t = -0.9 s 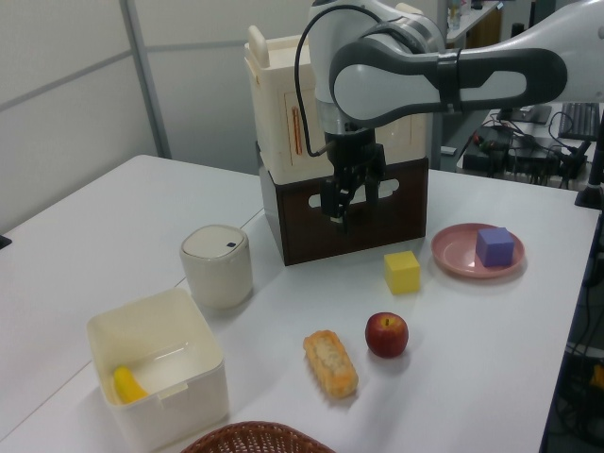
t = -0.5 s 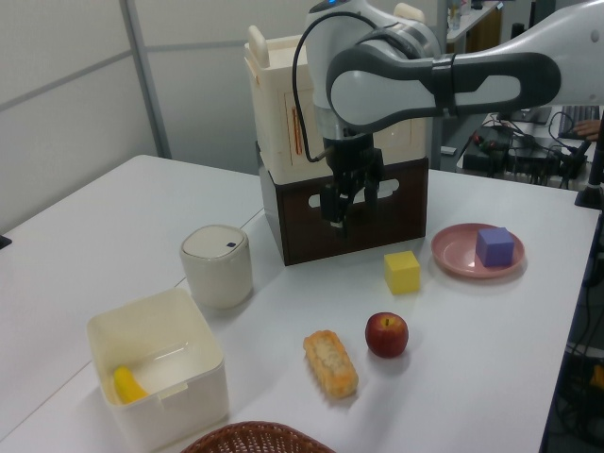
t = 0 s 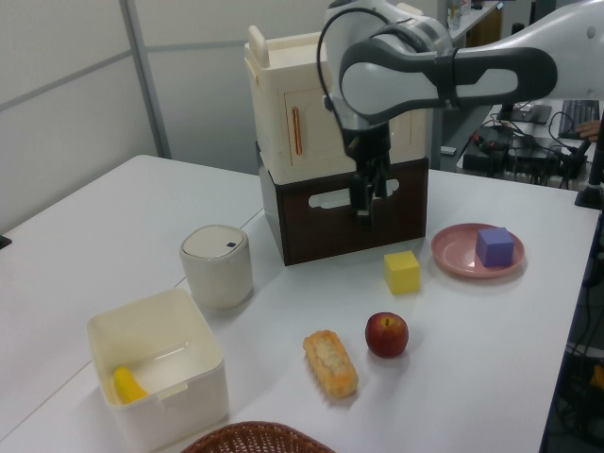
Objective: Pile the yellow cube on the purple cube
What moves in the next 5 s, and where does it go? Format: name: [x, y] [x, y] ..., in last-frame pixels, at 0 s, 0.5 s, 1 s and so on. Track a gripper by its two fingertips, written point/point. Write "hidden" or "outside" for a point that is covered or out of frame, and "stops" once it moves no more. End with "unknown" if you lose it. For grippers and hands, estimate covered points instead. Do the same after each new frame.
yellow cube: [402, 273] [402, 273] [402, 273] [402, 273] [403, 271] [415, 250] [461, 215] [499, 210] [500, 214] [497, 220] [496, 222]
gripper: [381, 197]/[367, 223] [407, 191]/[406, 215] [414, 218]/[418, 242] [409, 247]/[413, 270] [409, 258]/[412, 275] [421, 240]/[423, 253] [469, 200]/[473, 212] [510, 194]/[518, 205] [508, 203]/[516, 213] [500, 201]/[513, 218] [495, 182]/[506, 201]

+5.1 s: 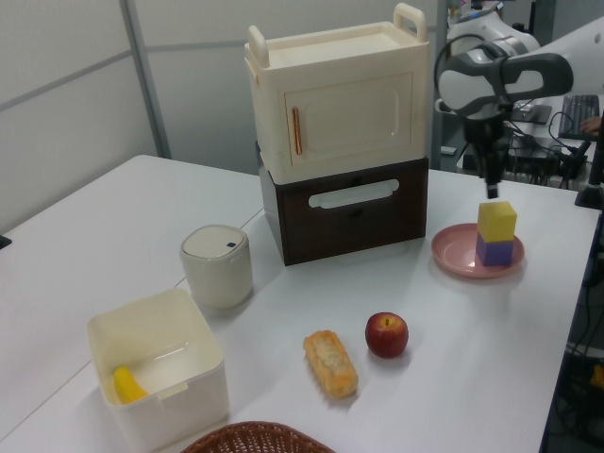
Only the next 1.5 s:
gripper: [487, 177]/[495, 196] [414, 190]/[406, 213] [367, 203]/[344, 229] [363, 207]/[337, 233]

